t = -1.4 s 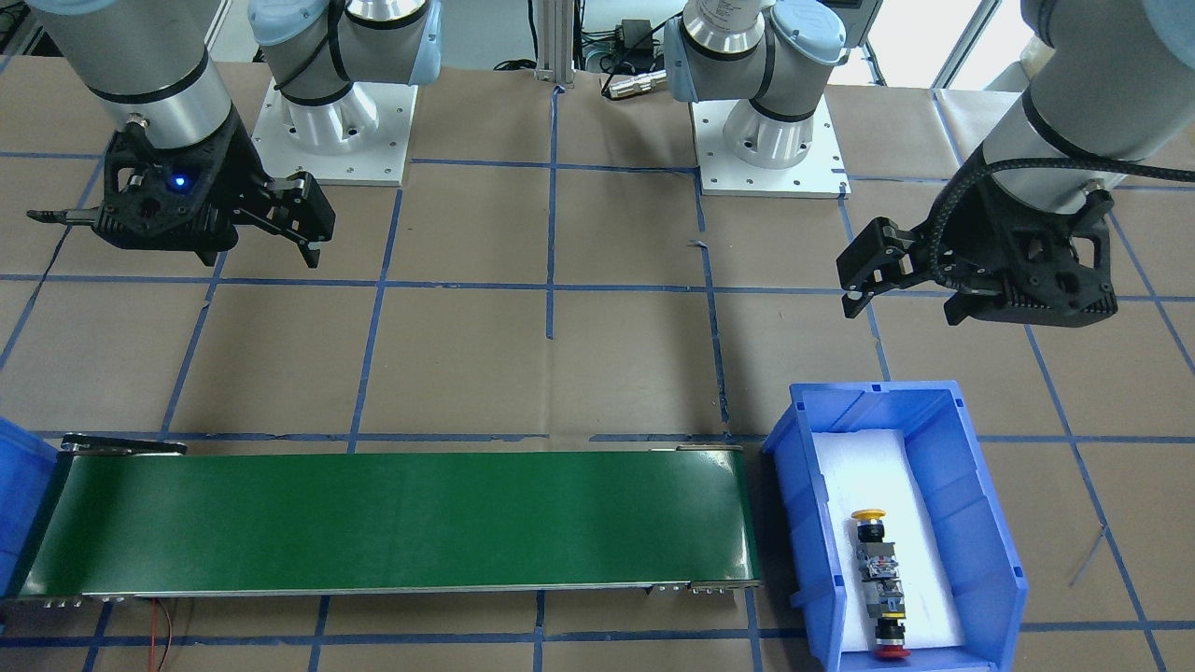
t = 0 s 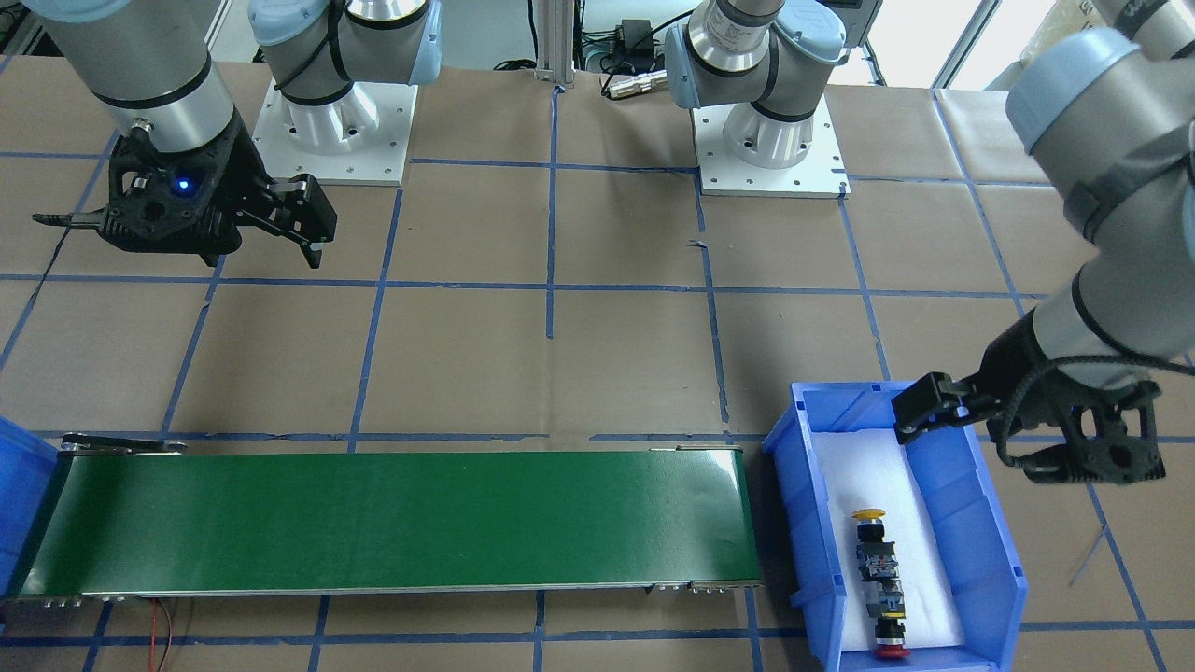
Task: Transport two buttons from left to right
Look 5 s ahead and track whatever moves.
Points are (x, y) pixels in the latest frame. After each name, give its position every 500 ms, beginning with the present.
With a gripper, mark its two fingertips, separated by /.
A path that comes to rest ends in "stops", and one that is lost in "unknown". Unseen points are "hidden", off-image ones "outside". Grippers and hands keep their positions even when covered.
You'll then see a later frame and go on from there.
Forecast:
red push button: (889, 620) (889, 620) (889, 620) (890, 621) (894, 622) (898, 624) (914, 606) (931, 552) (821, 546) (711, 540) (658, 535)
robot's left gripper: (985, 427)/(900, 428) (971, 510)/(891, 513) (955, 559)/(879, 563) (938, 581)/(864, 584) (926, 587)/(855, 590) (899, 593)/(866, 594) (925, 584)/(897, 584) (937, 508)/(905, 509) (774, 495)/(743, 499) (689, 508)/(660, 512) (675, 508)/(640, 513)

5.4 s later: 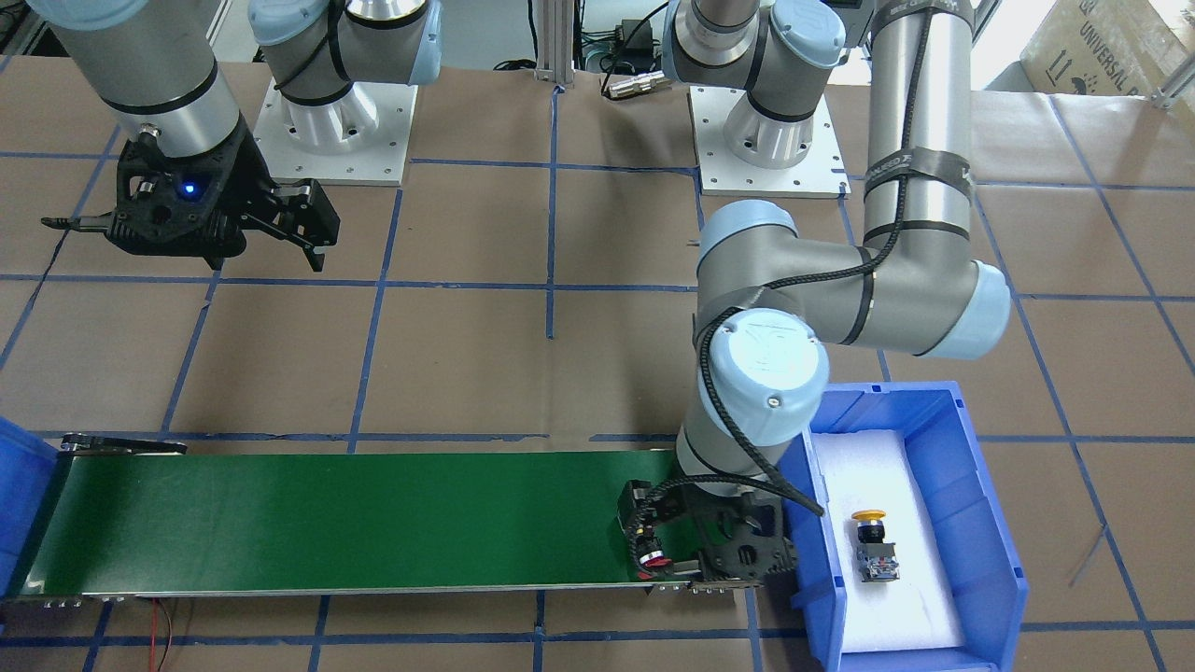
red push button: (644, 532) (631, 539) (617, 539) (603, 539) (590, 539) (577, 539) (564, 540) (551, 540) (539, 541) (523, 541) (508, 541)
yellow push button: (874, 547) (874, 547) (874, 547) (874, 547) (874, 547) (874, 547) (874, 547) (884, 547) (895, 546) (906, 527) (884, 498)
robot's left gripper: (732, 519)/(658, 529) (941, 555)/(853, 556) (978, 560)/(903, 559) (917, 566)/(874, 565) (911, 566)/(864, 565) (910, 566)/(860, 564) (903, 565)/(856, 564) (907, 568)/(876, 567) (922, 563)/(889, 563) (933, 546)/(898, 545) (935, 506)/(897, 506)
robot's right gripper: (317, 266)/(225, 265) (318, 266)/(225, 265) (318, 267)/(226, 265) (318, 266)/(226, 265) (317, 266)/(225, 264) (317, 266)/(225, 265) (323, 268)/(233, 267) (325, 269)/(235, 268) (324, 270)/(234, 269) (320, 274)/(229, 273) (318, 317)/(226, 316)

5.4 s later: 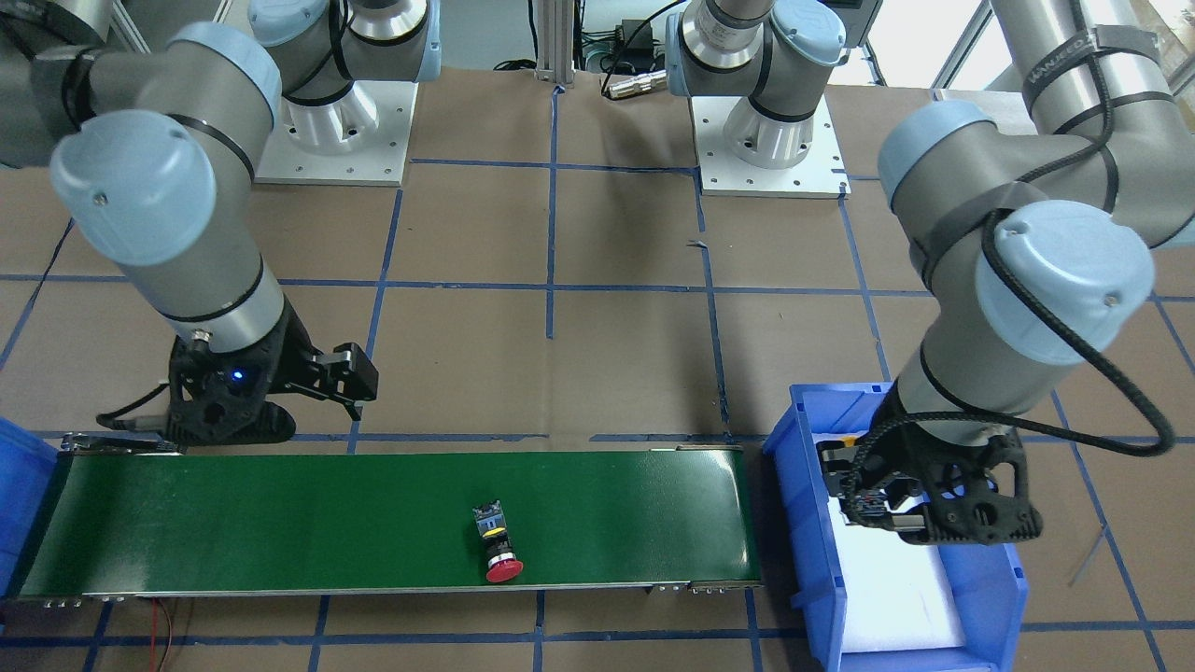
red push button: (497, 541) (482, 541) (469, 541) (455, 542) (436, 544) (418, 546) (405, 547) hidden hidden hidden hidden
yellow push button: (863, 474) (772, 508) (707, 531) (703, 527) (698, 529) (693, 531) (685, 532) (673, 532) (660, 532) (647, 532) (634, 532)
robot's left gripper: (885, 501)/(846, 503) (778, 524)/(741, 528) (728, 536)/(692, 539) (739, 545)/(704, 547) (747, 542)/(705, 545) (825, 513)/(742, 524) (891, 451)/(798, 462) (898, 394)/(802, 403) (902, 370)/(809, 380) (893, 355)/(804, 368) (889, 362)/(798, 369)
robot's right gripper: (354, 409)/(263, 413) (431, 474)/(343, 485) (459, 502)/(374, 514) (467, 523)/(384, 536) (472, 542)/(390, 555) (449, 550)/(409, 557) (389, 550)/(359, 557) (221, 529)/(188, 540) (21, 486)/outside outside outside

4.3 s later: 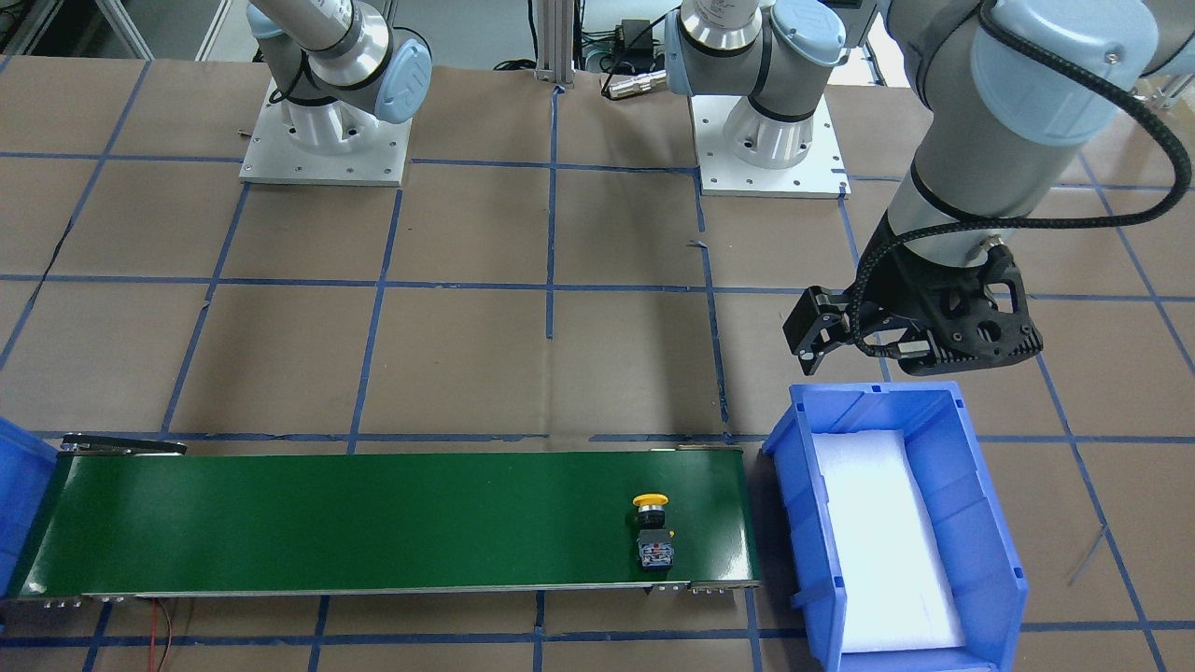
yellow push button: (654, 532) (640, 532) (627, 532) (613, 532) (599, 532) (587, 532) (576, 532) (564, 533) (553, 534) (541, 534) (527, 534)
robot's left gripper: (899, 358)/(808, 369) (891, 360)/(802, 372) (883, 362)/(792, 360) (862, 356)/(774, 353) (852, 364)/(765, 362) (865, 372)/(777, 371) (873, 360)/(785, 364) (875, 353)/(787, 358) (846, 334)/(761, 341) (845, 333)/(762, 341) (863, 332)/(778, 340)

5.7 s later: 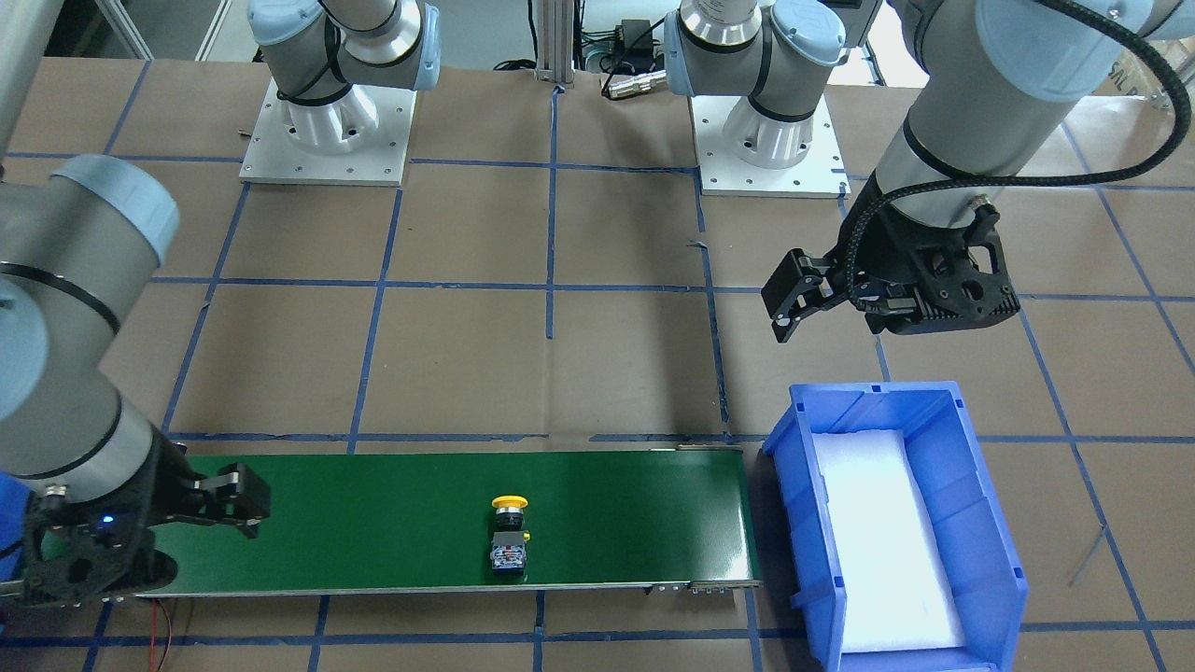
yellow push button: (508, 534) (497, 534) (488, 534) (480, 535) (474, 536) hidden hidden (209, 536) hidden hidden hidden
robot's left gripper: (865, 328)/(780, 336) (870, 329)/(785, 336) (891, 330)/(803, 335) (900, 324)/(811, 332) (900, 321)/(812, 330) (898, 322)/(811, 331) (897, 323)/(810, 332) (899, 327)/(811, 335) (909, 328)/(821, 337) stops
robot's right gripper: (256, 530)/(159, 546) (380, 514)/(295, 520) (443, 531)/(359, 537) (491, 551)/(411, 554) (500, 563)/(426, 566) (477, 568)/(428, 574) (401, 581)/(363, 589) (215, 566)/(173, 579) (41, 541)/outside outside outside

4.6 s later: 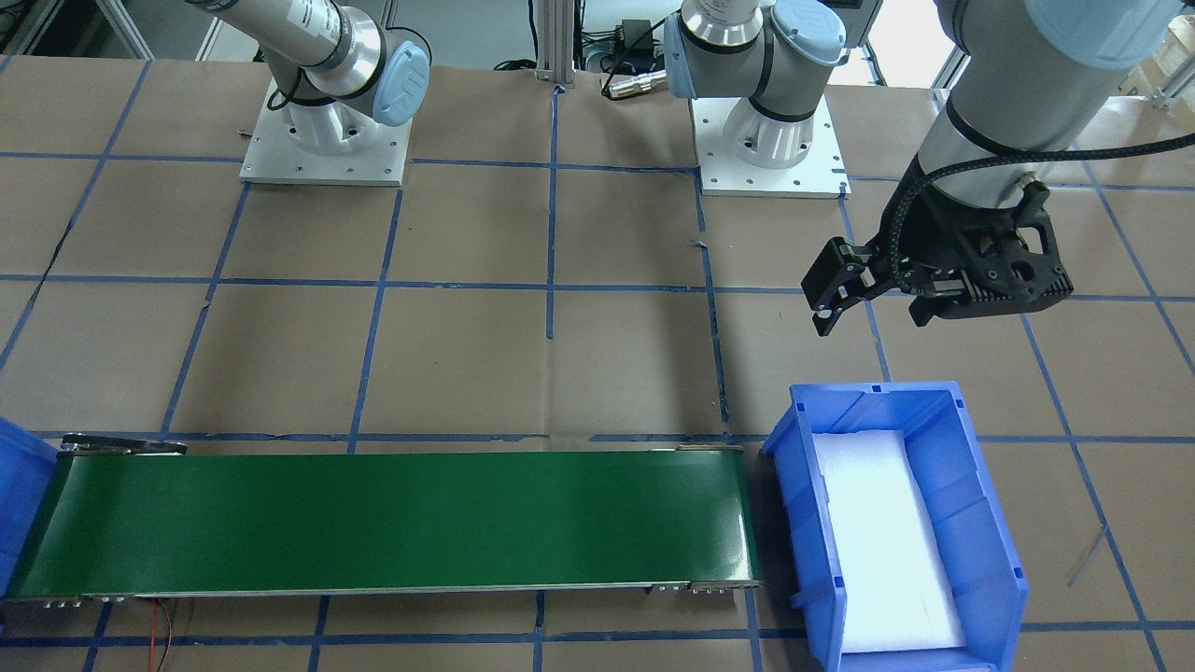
robot's right gripper: outside outside outside outside outside outside outside outside outside outside (149, 662)/outside

